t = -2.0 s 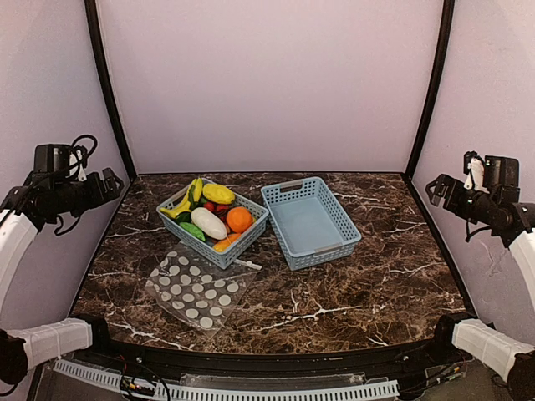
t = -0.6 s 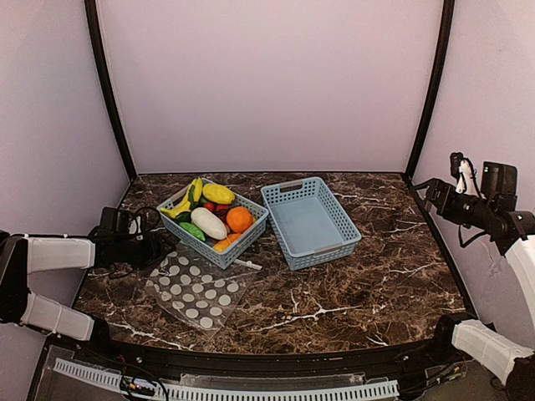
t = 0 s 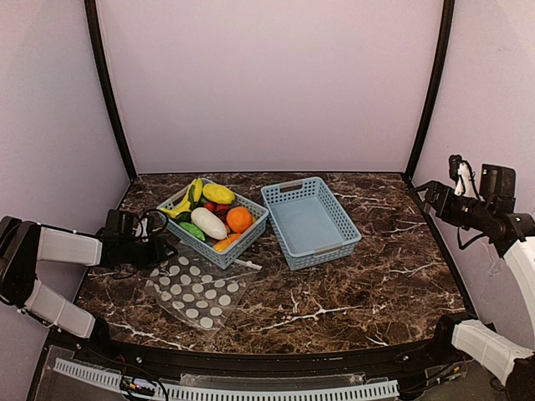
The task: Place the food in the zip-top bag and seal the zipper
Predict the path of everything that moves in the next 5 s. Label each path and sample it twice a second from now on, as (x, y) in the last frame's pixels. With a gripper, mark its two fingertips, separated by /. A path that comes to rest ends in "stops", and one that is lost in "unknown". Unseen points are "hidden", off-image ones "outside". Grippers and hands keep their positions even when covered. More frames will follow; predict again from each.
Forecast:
clear polka-dot zip-top bag: (201, 287) (203, 282) (191, 266) (191, 252) (218, 234) (232, 220) (231, 219) (231, 219) (231, 221) stops
robot's left gripper: (169, 257)/(177, 252) (175, 248)/(176, 247) (176, 218)/(177, 218) (181, 204)/(181, 204) (192, 173)/(192, 173) (198, 161)/(198, 161) (196, 161)/(196, 161) (195, 162)/(194, 162) (195, 166)/(195, 166) (192, 165)/(192, 165) (193, 169)/(193, 169)
robot's right gripper: (410, 193)/(432, 203) (402, 195)/(422, 204) (394, 196)/(412, 203) (390, 191)/(406, 198) (365, 203)/(375, 210) (311, 217)/(319, 225) (306, 206)/(311, 214) (304, 196)/(306, 202) (303, 196)/(305, 201) (303, 198)/(304, 204) (301, 202)/(302, 203)

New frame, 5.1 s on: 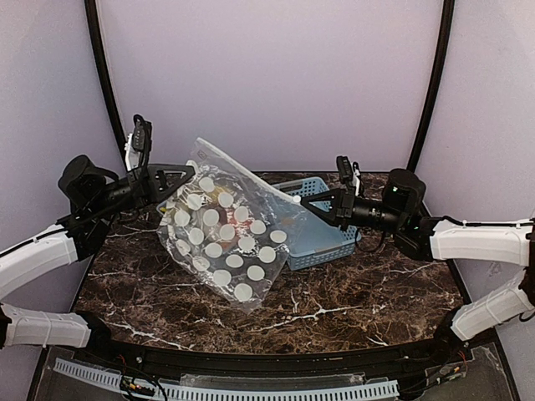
clear polka-dot zip-top bag: (231, 225) (263, 238) (288, 253) (269, 266) (258, 276) (251, 284) (248, 282) (248, 280) (249, 275) (255, 274) (260, 275)
robot's left gripper: (194, 170)/(194, 170) (182, 195)/(189, 196) (168, 196)/(188, 199) (256, 216)/(266, 236) (279, 232)/(282, 245) (284, 236)/(286, 245) (285, 241)/(286, 243) (287, 237)/(288, 239) (287, 234)/(288, 236) (284, 237)/(284, 239) (272, 240)/(273, 242)
robot's right gripper: (302, 202)/(302, 202) (319, 198)/(319, 198) (322, 219)/(322, 219) (296, 245)/(297, 245) (289, 243)/(289, 243) (288, 242)/(288, 242) (288, 242)/(288, 242) (292, 235)/(292, 235) (296, 230)/(296, 230) (302, 227)/(302, 227) (307, 222)/(307, 222)

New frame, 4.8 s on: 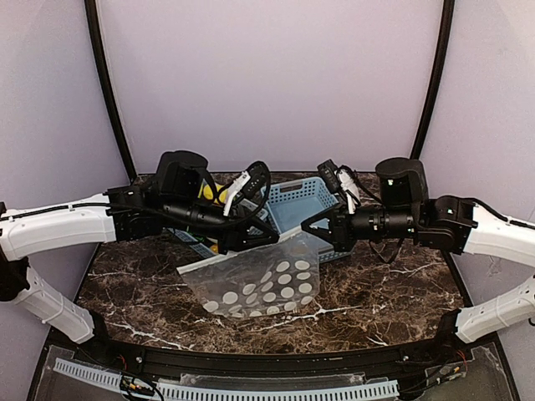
clear polka-dot zip-top bag: (257, 275) (264, 276) (272, 269) (277, 265) (280, 262) (282, 259) (286, 258) (272, 253) (265, 255) (281, 263) (287, 270)
robot's left gripper: (276, 238)/(277, 240) (263, 242)/(264, 244) (252, 240)/(253, 242) (241, 240)/(242, 242) (233, 240)/(234, 242) (226, 240)/(227, 242) (225, 240)/(226, 242) (223, 233)/(224, 235) (205, 229)/(206, 231) (228, 246)/(230, 248) (233, 253)/(234, 256)
robot's right gripper: (304, 224)/(305, 224) (312, 220)/(312, 219) (319, 215)/(320, 215) (325, 211)/(325, 211) (328, 209)/(328, 209) (331, 207)/(331, 207) (335, 206)/(335, 206) (330, 202)/(350, 201) (322, 198)/(342, 205) (302, 217)/(318, 226) (286, 223)/(304, 232)

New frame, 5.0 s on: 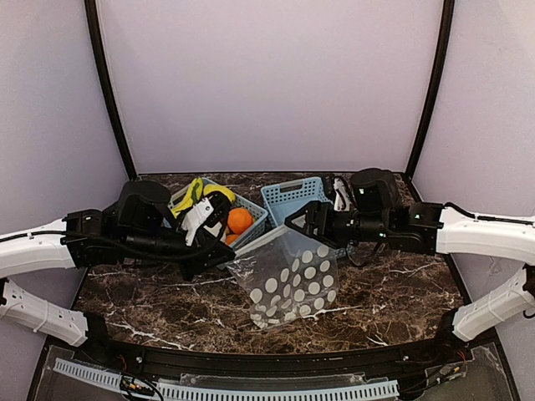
clear polka-dot zip-top bag: (288, 271) (288, 274) (290, 285) (290, 287) (290, 287) (290, 282) (293, 278) (290, 273) (289, 271) (292, 272) (297, 266)
robot's left gripper: (233, 253)/(234, 256) (234, 256)/(236, 259) (235, 257)/(236, 260) (235, 257)/(236, 260) (236, 257)/(237, 261) (234, 251)/(236, 254) (236, 256)/(238, 258) (238, 257)/(239, 259) (239, 256)/(241, 259) (214, 235)/(236, 244) (244, 240)/(265, 238)
robot's right gripper: (286, 221)/(305, 230) (286, 225)/(305, 231) (288, 229)/(304, 233) (282, 230)/(298, 235) (270, 238)/(287, 243) (269, 239)/(293, 246) (265, 255)/(287, 255) (266, 256)/(276, 256) (268, 253)/(268, 253) (281, 257)/(281, 257) (294, 260)/(295, 260)

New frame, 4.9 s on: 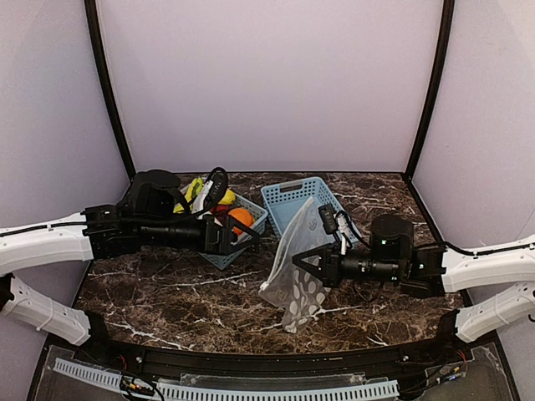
clear polka-dot zip-top bag: (297, 266) (298, 266) (298, 268) (299, 269) (270, 253) (254, 255) (262, 252) (260, 252) (243, 252) (245, 252) (246, 258)
robot's left gripper: (237, 238)/(259, 238) (265, 244)/(283, 241) (278, 247)/(287, 246) (281, 248)/(282, 248) (238, 232)/(238, 232) (235, 236)/(235, 237) (243, 233)/(244, 233) (243, 234)/(244, 235) (219, 222)/(220, 222) (210, 222)/(211, 222) (234, 241)/(235, 241)
robot's right gripper: (293, 260)/(294, 260) (295, 262)/(295, 262) (295, 263)/(295, 263) (298, 263)/(298, 263) (296, 263)/(297, 263) (279, 253)/(296, 244) (275, 227)/(300, 231) (266, 233)/(294, 239) (277, 246)/(282, 247) (283, 252)/(286, 252) (286, 253)/(296, 254)

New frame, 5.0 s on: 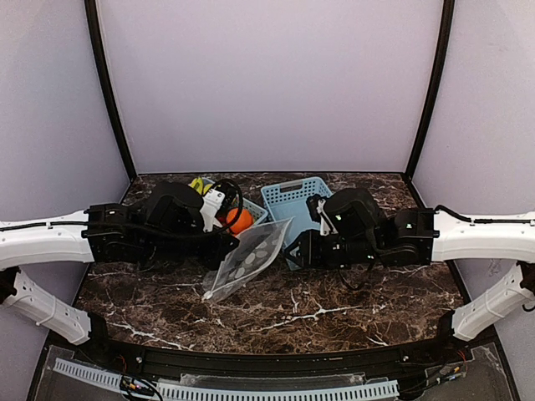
clear polka-dot zip-top bag: (246, 259) (249, 260) (251, 260) (258, 260) (269, 263) (276, 257) (280, 250) (278, 250) stops
robot's left gripper: (237, 242)/(237, 243) (247, 245)/(248, 245) (246, 244)/(246, 244) (226, 237)/(227, 237) (229, 227)/(254, 238) (203, 211)/(226, 205) (192, 221)/(211, 208) (195, 225)/(213, 214) (197, 225)/(217, 213) (199, 223)/(216, 214) (198, 220)/(213, 211)
robot's right gripper: (285, 253)/(297, 254) (274, 251)/(288, 253) (272, 261)/(275, 261) (287, 258)/(287, 258) (293, 257)/(293, 257) (293, 249)/(293, 249) (293, 238)/(294, 238) (288, 241)/(289, 241) stops

